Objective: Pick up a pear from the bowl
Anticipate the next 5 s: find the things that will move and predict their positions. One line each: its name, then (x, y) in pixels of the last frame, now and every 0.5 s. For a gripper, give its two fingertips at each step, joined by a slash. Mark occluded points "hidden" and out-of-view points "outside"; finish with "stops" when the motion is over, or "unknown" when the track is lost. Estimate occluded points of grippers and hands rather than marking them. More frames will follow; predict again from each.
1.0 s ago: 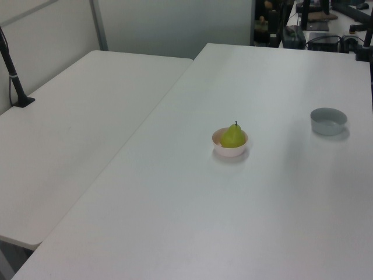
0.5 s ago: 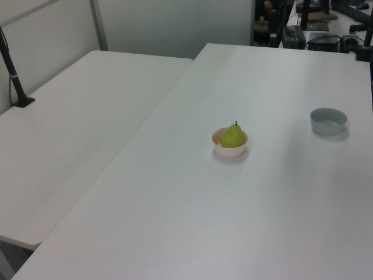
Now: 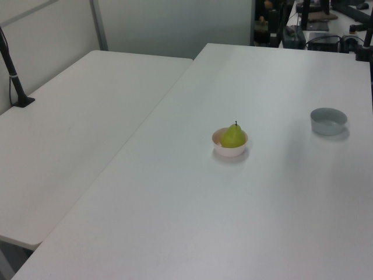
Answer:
green pear: (233, 138) (233, 138) (233, 138) (233, 138) (233, 138) (233, 138) (233, 138) (232, 135) (232, 129) (236, 110) (242, 91)
gripper: (280, 32)/(274, 44) (276, 36)/(272, 48) (264, 53)/(264, 67) (244, 82)/(242, 96) (239, 111)/(237, 127) (237, 120)/(235, 138) (235, 128)/(233, 143) (235, 130)/(233, 142) (234, 126)/(232, 137) (237, 101)/(235, 112) (244, 86)/(240, 97)

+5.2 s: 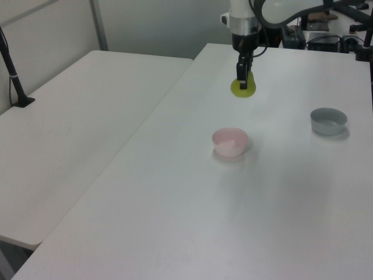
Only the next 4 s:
green pear: (244, 86) (256, 67) (256, 73) (250, 95) (249, 101) stops
gripper: (247, 78)/(244, 88) (261, 59)/(258, 67) (259, 67)/(256, 75) (253, 89)/(251, 97) (253, 95)/(250, 103) (253, 93)/(250, 103) (250, 78)/(246, 91) (262, 51)/(257, 63) (261, 45)/(254, 58)

